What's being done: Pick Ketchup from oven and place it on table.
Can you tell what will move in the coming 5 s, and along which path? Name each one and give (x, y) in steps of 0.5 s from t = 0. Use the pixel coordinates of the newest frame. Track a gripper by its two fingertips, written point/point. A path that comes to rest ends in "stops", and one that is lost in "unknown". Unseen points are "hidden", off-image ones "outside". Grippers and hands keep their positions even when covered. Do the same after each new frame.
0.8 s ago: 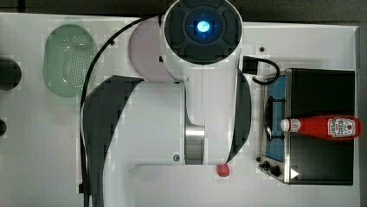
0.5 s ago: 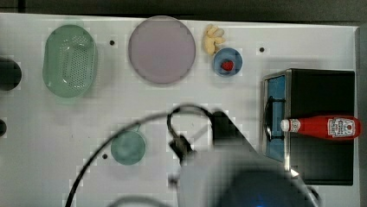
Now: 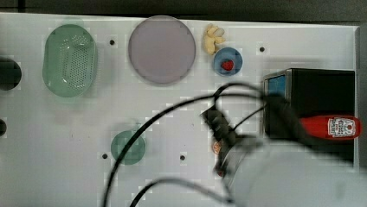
red ketchup bottle: (323, 127) hidden (323, 127) (321, 131) (322, 127) (318, 122) (310, 119) hidden hidden hidden hidden
gripper: (241, 163)/(216, 123) (291, 143)/(281, 108) (345, 133)/(345, 97) (342, 146)/(342, 115) (341, 136)/(344, 106) (345, 139)/(347, 118) (307, 113)/(303, 89) (190, 81)/(175, 62) (179, 106)/(165, 91) (209, 114)/(199, 99) (209, 125)/(196, 106)

